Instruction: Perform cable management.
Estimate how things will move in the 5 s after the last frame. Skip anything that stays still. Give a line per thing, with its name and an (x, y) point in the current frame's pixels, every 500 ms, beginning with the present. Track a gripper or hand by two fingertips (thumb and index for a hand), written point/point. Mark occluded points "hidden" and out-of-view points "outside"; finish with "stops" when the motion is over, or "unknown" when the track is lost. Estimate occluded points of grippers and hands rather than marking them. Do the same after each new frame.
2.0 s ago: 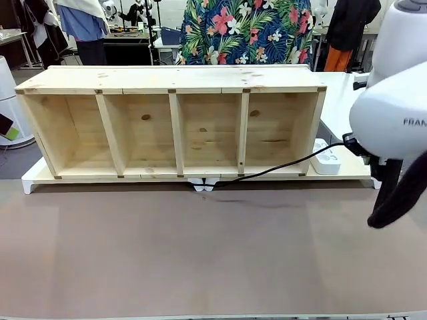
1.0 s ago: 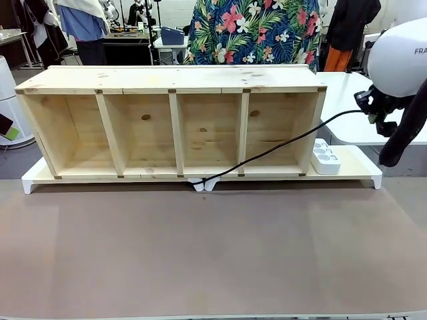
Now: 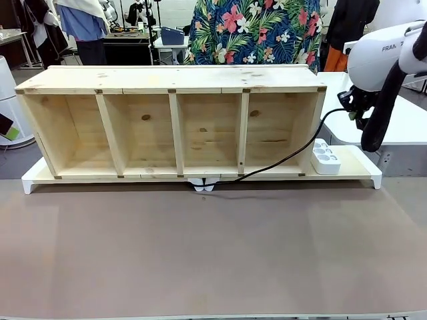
black power cable with plug: (286, 159) (284, 165) (284, 166) (284, 166) (284, 166) (284, 166) (284, 166) (284, 166) (284, 166) (284, 163) (284, 167)
human hand: outside outside outside outside outside (324, 107)/(330, 108) (324, 110)/(330, 112) (324, 114)/(329, 118) (324, 117)/(329, 121) (325, 117)/(331, 121) (328, 124)/(334, 129)
robot's right gripper: (356, 119)/(351, 120) (349, 124)/(345, 125) (349, 122)/(344, 123) (349, 122)/(344, 122) (349, 122)/(344, 122) (349, 122)/(344, 122) (349, 122)/(344, 122) (349, 122)/(344, 122) (352, 121)/(342, 123) (362, 120)/(336, 123) (366, 118)/(334, 123)

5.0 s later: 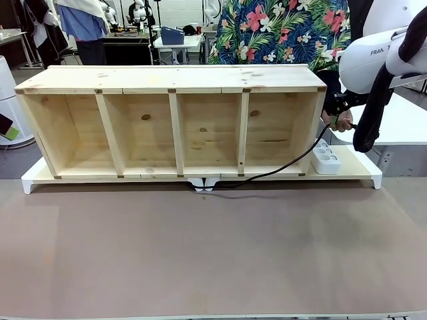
black power cable with plug: (284, 167) (285, 171) (288, 171) (290, 171) (295, 170) (299, 173) (301, 178) (304, 183) (302, 208) (294, 212) (293, 209)
human hand: (328, 124)/(334, 129) (329, 126)/(337, 132) (332, 121)/(340, 125) (339, 117)/(346, 123) (350, 118)/(354, 127) (349, 121)/(352, 129) (341, 124)/(346, 130) (333, 127)/(340, 130) (330, 136)/(338, 140) (322, 138)/(327, 146) (319, 139)/(326, 147)

